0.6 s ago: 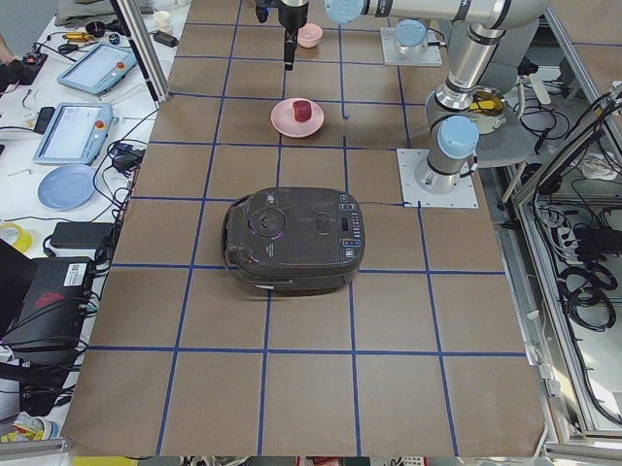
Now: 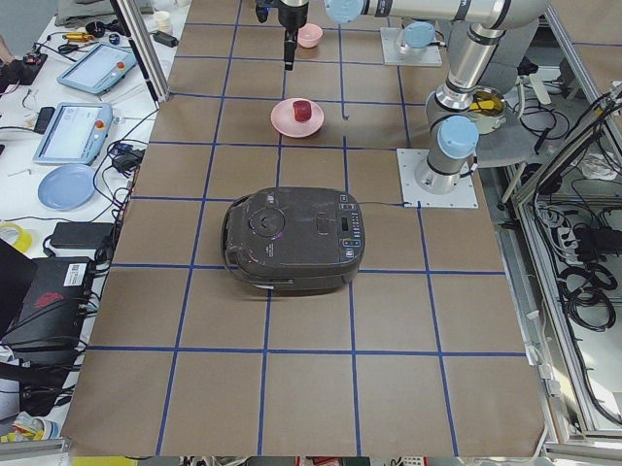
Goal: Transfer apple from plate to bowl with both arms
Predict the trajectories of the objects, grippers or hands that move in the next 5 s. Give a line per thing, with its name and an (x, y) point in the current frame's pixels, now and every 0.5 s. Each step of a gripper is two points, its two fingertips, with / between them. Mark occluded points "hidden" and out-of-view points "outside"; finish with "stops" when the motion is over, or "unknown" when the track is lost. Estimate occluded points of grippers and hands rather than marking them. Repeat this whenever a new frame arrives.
red apple: (302, 111) (302, 111) (302, 111) (302, 111) (302, 111) (302, 111) (302, 111) (302, 110) (301, 110) (299, 107) (286, 85)
left gripper: (289, 70)/(289, 66) (289, 70)/(289, 66) (289, 70)/(289, 66) (289, 70)/(289, 66) (289, 71)/(289, 67) (291, 78)/(291, 73) (297, 94)/(296, 87) (300, 106)/(300, 97) (300, 111)/(300, 102) (299, 112)/(299, 103) (288, 91)/(287, 82)

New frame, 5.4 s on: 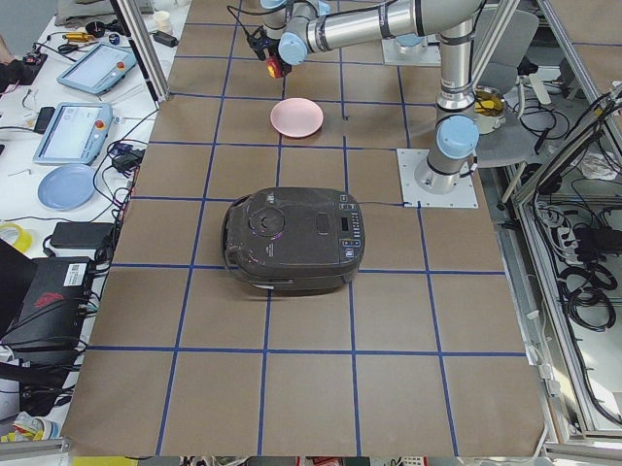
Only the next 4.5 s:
red apple: (276, 67) (278, 62) (281, 56) (288, 55) (294, 57) (300, 69) (302, 74) stops
left gripper: (278, 73)/(277, 64) (280, 66)/(279, 58) (283, 60)/(282, 52) (289, 58)/(289, 50) (295, 60)/(295, 52) (301, 72)/(300, 64) (302, 66)/(302, 59) (299, 47)/(301, 41) (295, 39)/(298, 33) (291, 52)/(293, 46)
right gripper: (305, 45)/(308, 40) (305, 56)/(308, 51) (305, 68)/(307, 62) (305, 51)/(308, 46) (305, 39)/(308, 34) outside outside outside outside outside

